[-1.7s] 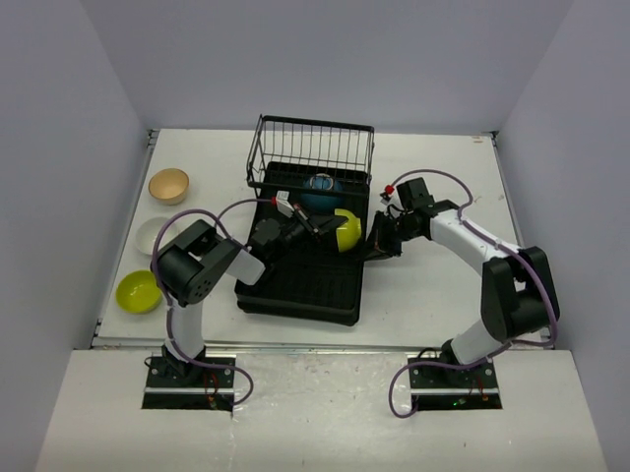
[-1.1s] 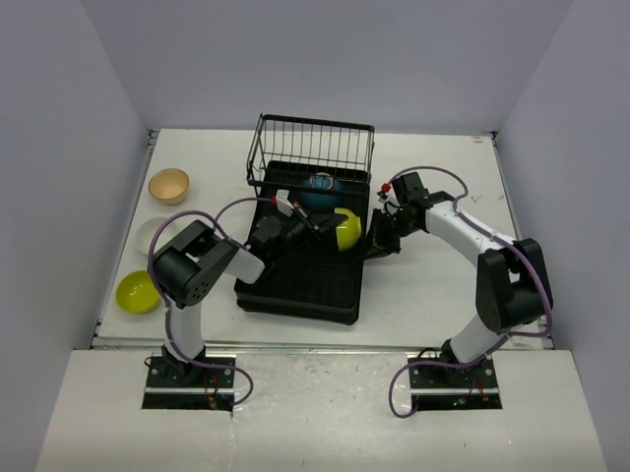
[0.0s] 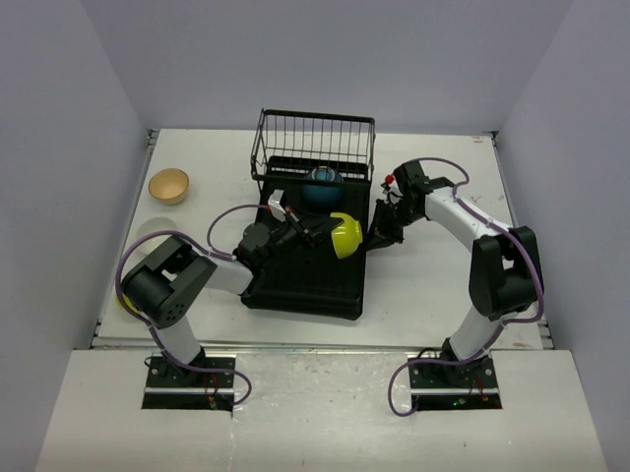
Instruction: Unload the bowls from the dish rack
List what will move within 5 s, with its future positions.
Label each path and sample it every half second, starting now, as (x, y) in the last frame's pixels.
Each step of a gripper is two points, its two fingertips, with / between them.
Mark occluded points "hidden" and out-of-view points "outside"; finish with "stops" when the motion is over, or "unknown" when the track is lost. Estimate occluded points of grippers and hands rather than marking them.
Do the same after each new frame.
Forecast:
lime green bowl: (345, 235) (328, 229) (275, 223) (196, 220) (171, 231) (153, 246) (133, 271) (135, 282) (138, 289) stops
robot's left gripper: (342, 220)/(342, 220) (337, 221)/(337, 220) (287, 225)/(287, 225) (207, 200)/(208, 200) (196, 212)/(197, 212) (164, 233)/(165, 233) (146, 261)/(146, 261) (150, 268)/(151, 268) (147, 280)/(163, 270) (153, 262)/(171, 247) (228, 222)/(228, 221)
robot's right gripper: (364, 248)/(364, 248) (366, 246)/(366, 246) (367, 245)/(367, 245) (367, 242)/(374, 246) (375, 228)/(391, 234) (383, 210)/(401, 215) (384, 205)/(402, 211) (387, 204)/(405, 210) (387, 205)/(404, 211) (386, 208)/(402, 214) (388, 232)/(389, 232)

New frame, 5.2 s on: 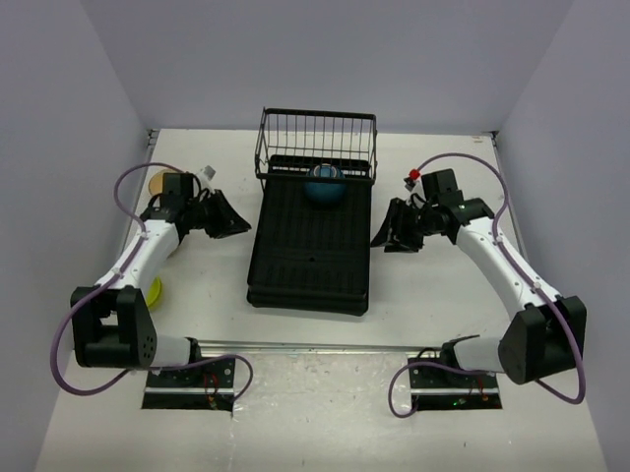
blue bowl: (325, 185) (325, 185) (327, 183) (329, 176) (332, 168) (331, 163) (329, 163) (333, 163) (336, 163) (338, 162) (343, 160)
black dish rack: (313, 216) (314, 216) (315, 215) (318, 206) (320, 196) (320, 191) (319, 192) (322, 191) (324, 190) (325, 189) (326, 185)
robot's left gripper: (247, 228)/(249, 226) (258, 243)/(264, 240) (261, 245)/(266, 242) (266, 226)/(271, 224) (270, 220)/(274, 219) (269, 223)/(273, 221) (267, 226)/(271, 224) (271, 222)/(275, 220) (270, 221)/(275, 220) (271, 217)/(276, 215) (272, 200)/(277, 199)
robot's right gripper: (372, 244)/(384, 248) (360, 268)/(371, 272) (366, 271)/(367, 271) (366, 256)/(368, 257) (372, 244)/(373, 245) (372, 241)/(373, 242) (371, 241)/(373, 242) (373, 242)/(375, 243) (372, 242)/(374, 244) (368, 243)/(371, 245) (359, 246)/(362, 248)

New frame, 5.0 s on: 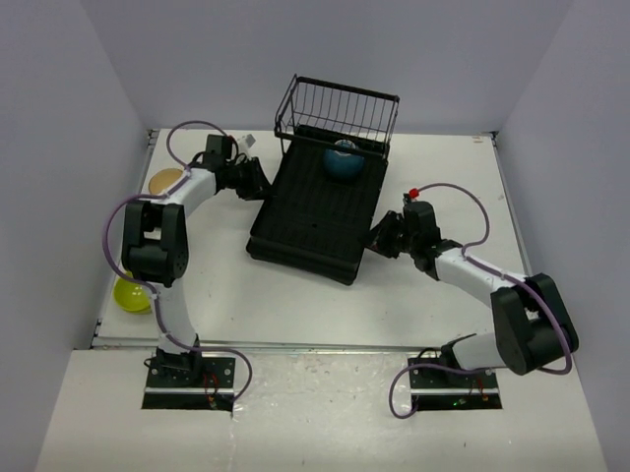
blue bowl: (344, 160) (347, 163) (351, 174) (357, 183) stops
robot's left gripper: (272, 200)/(277, 198) (268, 185)/(272, 183) (269, 187)/(273, 186) (271, 192)/(280, 189) (260, 197)/(276, 192) (226, 162)/(243, 156) (250, 174)/(264, 167) (288, 196)/(298, 186) (316, 208)/(325, 196) (327, 189)/(336, 177) (320, 200)/(331, 186)
robot's right gripper: (358, 246)/(361, 248) (332, 252)/(336, 255) (320, 264)/(324, 268) (304, 282)/(316, 286) (315, 310)/(335, 312) (338, 285)/(358, 290) (392, 236)/(406, 246) (426, 193)/(437, 205) (418, 171)/(427, 181) (414, 186)/(422, 194) (403, 193)/(411, 200)

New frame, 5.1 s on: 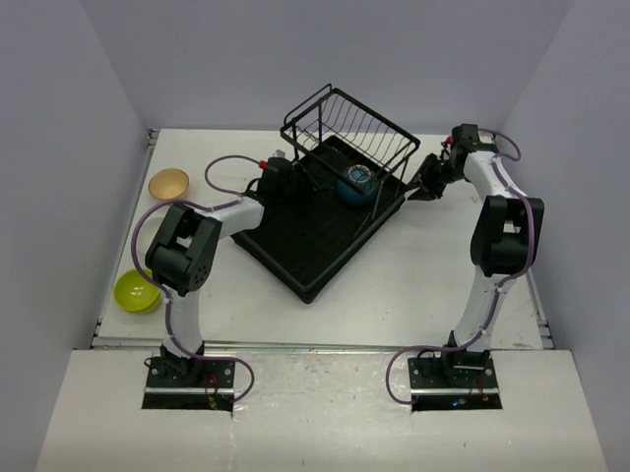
blue bowl: (357, 185) (357, 185) (358, 186) (360, 187) (367, 191) (368, 197) (368, 198) (367, 200) (368, 200) (371, 200) (373, 202)
robot's left gripper: (319, 199)/(330, 186) (300, 190)/(313, 178) (287, 181)/(302, 170) (294, 178)/(309, 168) (300, 174)/(313, 165) (305, 185)/(316, 175) (330, 185)/(340, 176) (339, 197)/(352, 186) (341, 205)/(358, 191) (346, 205)/(363, 188) (348, 206)/(366, 189)
robot's right gripper: (403, 193)/(409, 199) (404, 194)/(404, 195) (405, 196)/(405, 196) (407, 201)/(407, 201) (409, 214)/(409, 214) (409, 222)/(409, 222) stops

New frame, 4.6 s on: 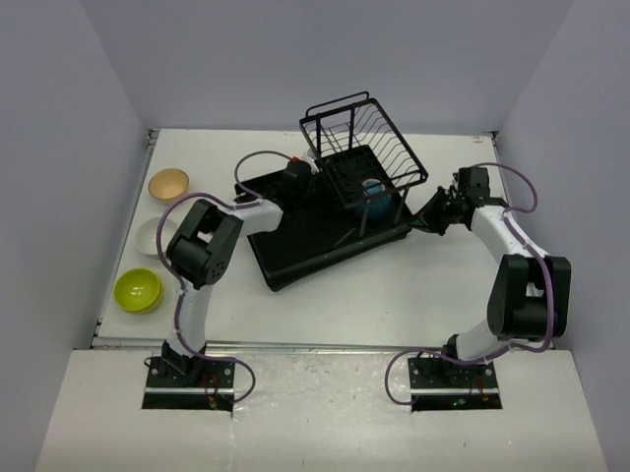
blue bowl: (371, 200) (373, 203) (376, 206) (380, 210) (379, 212) stops
robot's left gripper: (346, 205)/(363, 188) (348, 206)/(366, 188) (352, 204)/(367, 188) (356, 208)/(368, 194) (352, 211)/(365, 196) (346, 213)/(362, 199) (340, 219)/(357, 205) (338, 222)/(355, 208) (339, 221)/(355, 206) (343, 218)/(360, 203) (343, 218)/(360, 204)
robot's right gripper: (407, 225)/(407, 225) (407, 225)/(407, 225) (407, 225)/(407, 225) (407, 224)/(407, 224) (406, 208)/(414, 213) (405, 203)/(413, 209) (403, 211)/(407, 213) (401, 212)/(404, 214) (404, 201)/(408, 203) (402, 202)/(406, 205) (399, 200)/(403, 202)

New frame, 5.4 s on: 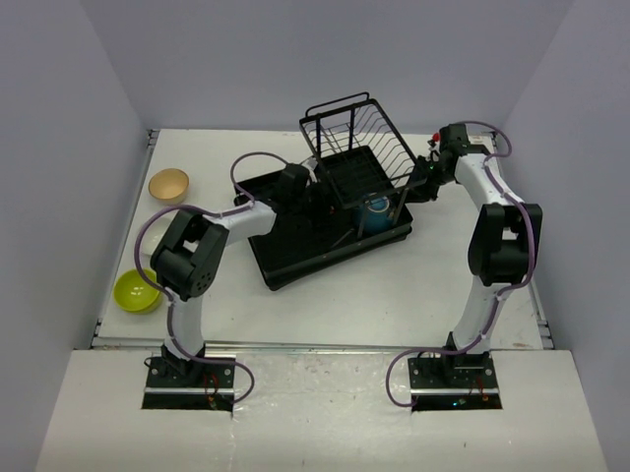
blue bowl: (374, 213) (372, 214) (372, 214) (372, 214) (372, 214) (372, 214) (370, 215) (363, 216) (361, 217) stops
robot's right gripper: (398, 200)/(401, 202) (395, 201)/(398, 202) (410, 190)/(417, 195) (407, 191)/(410, 193) (393, 193)/(396, 195) (391, 195)/(395, 197) (391, 200)/(394, 202) (382, 205)/(385, 207) stops

